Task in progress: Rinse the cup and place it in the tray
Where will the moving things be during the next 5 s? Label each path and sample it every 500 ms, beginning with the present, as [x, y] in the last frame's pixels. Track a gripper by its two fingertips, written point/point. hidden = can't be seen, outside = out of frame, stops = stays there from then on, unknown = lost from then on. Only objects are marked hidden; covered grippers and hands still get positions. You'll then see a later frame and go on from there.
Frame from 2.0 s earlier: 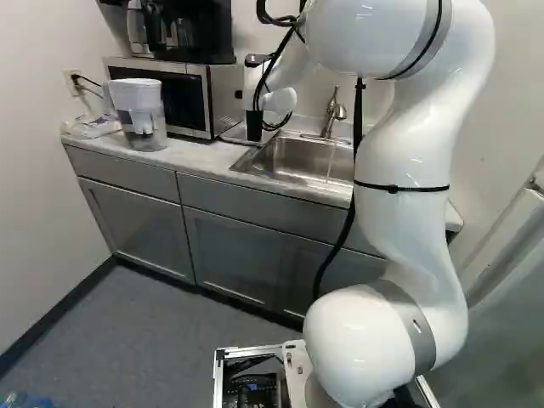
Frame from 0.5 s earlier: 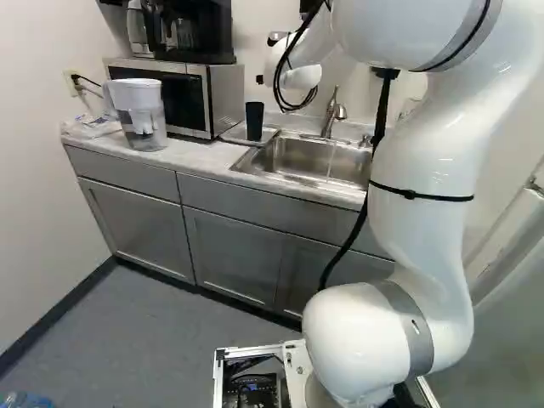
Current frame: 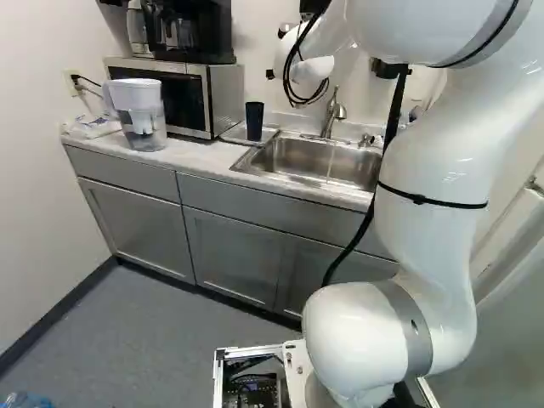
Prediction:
black gripper with orange fingertips: [274, 78]/[307, 83] [283, 80]/[316, 85] [292, 81]/[326, 86] [299, 80]/[332, 85] [306, 78]/[339, 84] [308, 79]/[341, 84] [308, 83]/[341, 88] [306, 88]/[340, 93] [304, 90]/[339, 96] [303, 91]/[338, 96] [303, 86]/[339, 91]

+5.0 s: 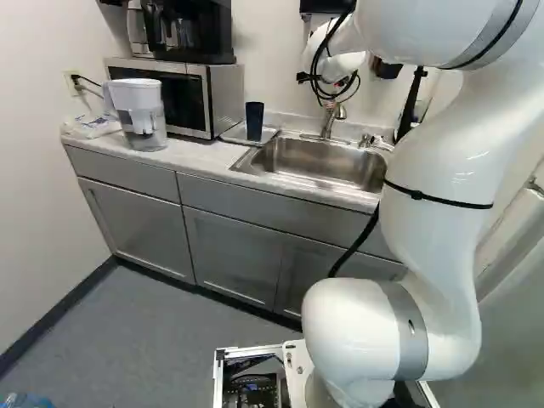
black gripper with orange fingertips: [303, 86]/[339, 91] [307, 85]/[344, 90] [314, 88]/[352, 94] [320, 99]/[360, 106] [322, 122]/[363, 128] [323, 131]/[363, 137] [323, 136]/[364, 142] stops

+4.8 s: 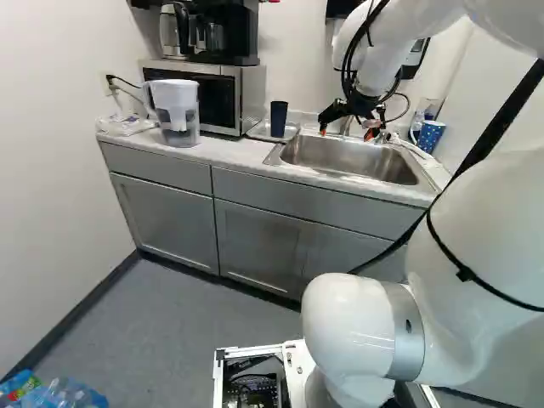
black gripper with orange fingertips: [323, 136]/[364, 142] [323, 135]/[365, 141] [323, 135]/[365, 141] [323, 135]/[365, 141] [322, 136]/[364, 141] [321, 138]/[362, 143] [317, 143]/[357, 147] [310, 151]/[350, 156] [303, 159]/[343, 164] [293, 166]/[334, 172] [287, 173]/[327, 181]

